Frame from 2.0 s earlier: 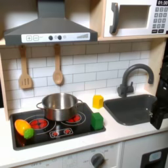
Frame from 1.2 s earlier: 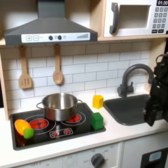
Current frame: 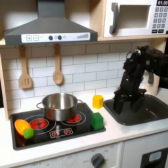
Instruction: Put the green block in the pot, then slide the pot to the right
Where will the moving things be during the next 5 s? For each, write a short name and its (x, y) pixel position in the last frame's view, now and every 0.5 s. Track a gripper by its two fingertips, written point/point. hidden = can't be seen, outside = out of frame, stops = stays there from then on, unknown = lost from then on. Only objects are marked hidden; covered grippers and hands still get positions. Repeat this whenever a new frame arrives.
gripper: (117, 112)/(130, 110) (106, 109)/(119, 108) (95, 109)/(108, 107) (89, 112)/(102, 111) (91, 113)/(104, 111) (91, 115)/(104, 114) (90, 119)/(103, 117) (90, 123)/(103, 121) (88, 126)/(101, 124) (88, 127)/(101, 125) (91, 128)/(100, 126)

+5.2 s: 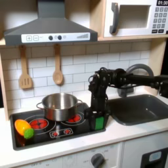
green block: (98, 122) (98, 121) (97, 115) (97, 109) (89, 100) (80, 95) (72, 93) (68, 92) (65, 92) (62, 102) (61, 108)
gripper: (92, 127)/(99, 126) (93, 128)/(100, 127) (95, 123)/(102, 122) (92, 115)/(98, 113) (84, 105)/(90, 103) (74, 100)/(80, 98) (65, 97)/(72, 96) (62, 96)/(68, 95) (59, 96)/(66, 95) (58, 97)/(67, 95) (56, 97)/(68, 94)

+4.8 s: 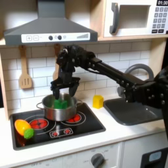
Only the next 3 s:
green block: (61, 108) (61, 108) (61, 108) (62, 108) (64, 108) (70, 109) (74, 109)
steel pot: (60, 107) (60, 107) (60, 107) (61, 107) (64, 108) (69, 108) (73, 109)
gripper: (56, 97)/(68, 94) (56, 98)/(69, 96) (56, 102)/(69, 99) (58, 105)/(70, 102) (61, 109)/(73, 106) (67, 109)/(79, 106) (72, 109)/(85, 106)

